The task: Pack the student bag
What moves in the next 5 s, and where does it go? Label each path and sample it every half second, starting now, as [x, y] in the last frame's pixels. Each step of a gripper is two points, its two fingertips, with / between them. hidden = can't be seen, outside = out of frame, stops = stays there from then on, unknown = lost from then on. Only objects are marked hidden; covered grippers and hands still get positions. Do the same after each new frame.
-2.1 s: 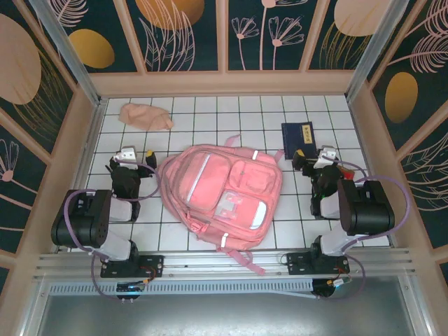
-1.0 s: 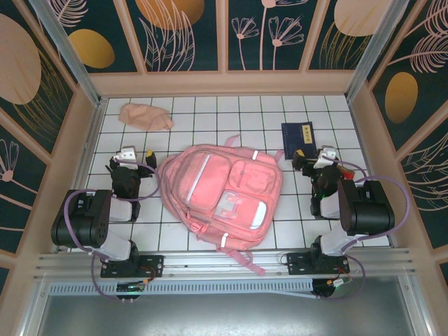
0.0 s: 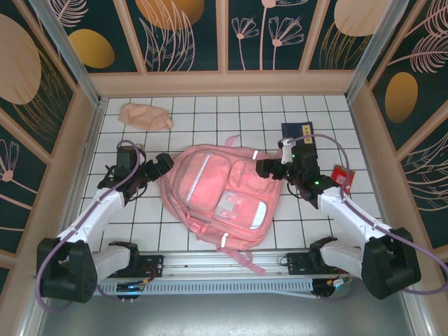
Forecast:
pink backpack: [221, 196] [222, 189] [223, 176] [223, 161] [225, 147] [233, 143] [226, 145] [209, 135] [211, 127] [224, 128] [222, 141]
robot's left gripper: [150, 173]/[168, 161] [166, 182]/[168, 180] [169, 134]/[169, 134] [179, 103]/[179, 103] [188, 102]/[189, 102] [176, 93]/[192, 121] [187, 124]/[193, 138] [181, 125]/[182, 126] [193, 111]/[194, 110] [197, 117]/[209, 114] [169, 131]/[195, 133]
robot's right gripper: [258, 163]/[277, 161] [259, 177]/[277, 178] [265, 138]/[286, 133] [255, 139]/[271, 121] [254, 136]/[258, 128] [267, 127]/[268, 126] [261, 119]/[261, 118] [254, 84]/[270, 84] [208, 163]/[220, 145] [221, 159]/[222, 158] [232, 171]/[233, 169]

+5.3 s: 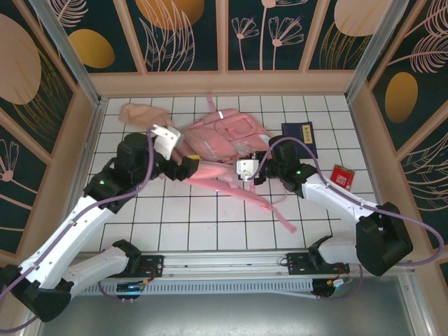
pink backpack: [221, 148] [225, 146] [228, 148] [229, 145] [230, 142] [231, 138] [224, 138] [220, 139] stops
robot's left gripper: [177, 142]/[197, 156] [204, 169]/[207, 180] [206, 178]/[206, 178] [209, 175]/[209, 175] [212, 170]/[218, 180] [244, 158]/[252, 161] [243, 155]/[252, 154] [233, 157]/[243, 154] [236, 152]/[236, 152] [220, 163]/[221, 163] [216, 183]/[216, 183]
robot's right gripper: [236, 167]/[236, 165] [241, 172]/[241, 169] [258, 142]/[272, 137] [267, 162]/[272, 180] [255, 152]/[256, 153] [256, 137]/[257, 138] [249, 140]/[249, 141] [246, 141]/[246, 143] [244, 140]/[244, 142] [245, 140]/[245, 141] [245, 129]/[252, 141]

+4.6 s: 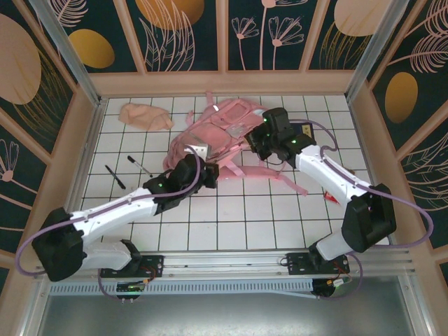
pink backpack: [219, 139] [219, 140] [213, 144] [213, 144] [212, 143] [212, 143] [214, 147] [220, 150] [219, 150] [213, 148] [216, 150]
peach fabric pouch: [146, 117] [146, 117] [146, 117] [146, 117] [146, 117] [146, 117] [143, 118] [140, 119] [138, 120] [135, 123] [132, 125]
robot's left gripper: [216, 166]/[216, 166] [220, 181]/[220, 181] [212, 176]/[224, 179] [207, 191]/[222, 192] [204, 189]/[213, 189] [206, 185]/[206, 185] [219, 190]/[219, 190] [235, 187]/[235, 188] [237, 184]/[237, 184] [219, 190]/[219, 190] [237, 183]/[237, 183]
robot's right gripper: [247, 139]/[247, 141] [243, 133]/[251, 147] [249, 163]/[260, 175] [240, 171]/[246, 180] [242, 171]/[242, 171] [243, 161]/[244, 161] [257, 145]/[257, 145] [261, 145]/[270, 155] [252, 173]/[252, 173] [254, 158]/[256, 159] [252, 164]/[263, 172]

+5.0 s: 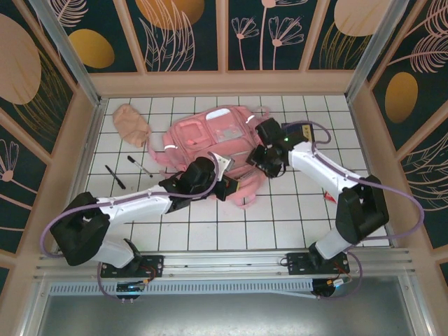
pink backpack: [216, 150] [220, 149] [221, 149] [222, 149] [223, 150] [224, 150] [230, 149] [237, 158] [237, 158] [237, 158] [226, 152]
robot's left gripper: [237, 183]/[237, 183] [236, 184]/[236, 184] [219, 192]/[219, 192] [235, 182]/[235, 182] [235, 184]/[235, 184] [190, 175]/[191, 175] [187, 169]/[189, 170] [189, 142]/[200, 149] [231, 150]/[240, 162] [247, 166]/[254, 178] [235, 161]/[235, 161]
robot's right gripper: [252, 164]/[263, 171] [261, 172]/[262, 172] [269, 157]/[276, 161] [262, 153]/[273, 142] [244, 189]/[244, 176] [248, 180]/[248, 179] [246, 183]/[246, 180] [273, 129]/[299, 129] [301, 142]/[320, 157] [300, 151]/[318, 163] [312, 148]/[323, 154]

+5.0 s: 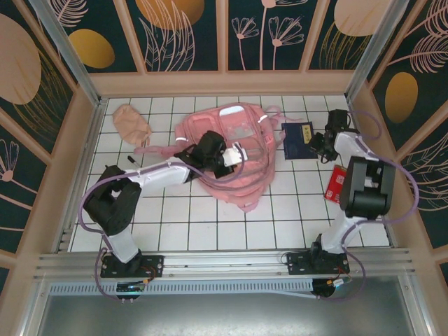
pink backpack: [226, 152] [228, 148] [218, 130] stops
navy blue notebook: [299, 141] [300, 140] [302, 150] [302, 167] [302, 167] [298, 166] [289, 173] [287, 184] [287, 184] [281, 182] [277, 188]
robot's left gripper: [235, 160]/[235, 161] [232, 119]/[232, 119] [219, 112]/[220, 112] [229, 110]/[239, 122] [275, 122]/[286, 135] [288, 140]/[299, 149] [274, 168]/[283, 176] [254, 190]/[265, 199] [267, 178]/[282, 184] [264, 179]/[277, 182] [259, 187]/[270, 185]
robot's right gripper: [312, 148]/[323, 154] [311, 154]/[316, 156] [302, 171]/[303, 171] [278, 203]/[279, 204] [323, 161]/[330, 170] [317, 166]/[323, 172] [306, 164]/[313, 168] [297, 169]/[306, 175] [303, 180]/[307, 183] [297, 177]/[298, 178] [292, 181]/[292, 181]

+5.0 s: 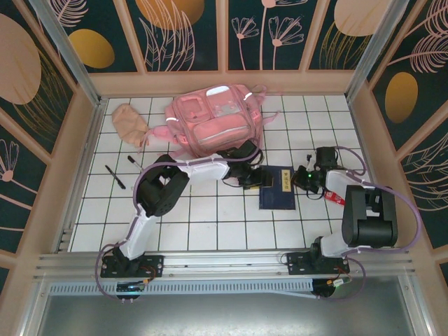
navy blue notebook: [277, 188] [276, 189] [272, 188] [268, 186] [265, 179] [264, 164] [265, 151] [265, 143] [267, 128] [282, 121] [292, 118]
robot's left gripper: [259, 187]/[270, 185] [258, 188]/[266, 185] [257, 182]/[265, 180] [249, 184]/[261, 183] [253, 187]/[257, 186] [248, 164]/[249, 164] [260, 156]/[261, 155] [262, 141]/[262, 140] [246, 146]/[248, 140] [220, 143]/[236, 150] [217, 147]/[218, 148]
robot's right gripper: [292, 181]/[292, 181] [289, 181]/[289, 181] [288, 186]/[294, 189] [285, 182]/[286, 183] [278, 182]/[278, 182] [271, 170]/[282, 175] [279, 161]/[287, 176] [280, 151]/[280, 170] [274, 142]/[274, 143] [299, 123]/[299, 124] [296, 133]/[297, 134]

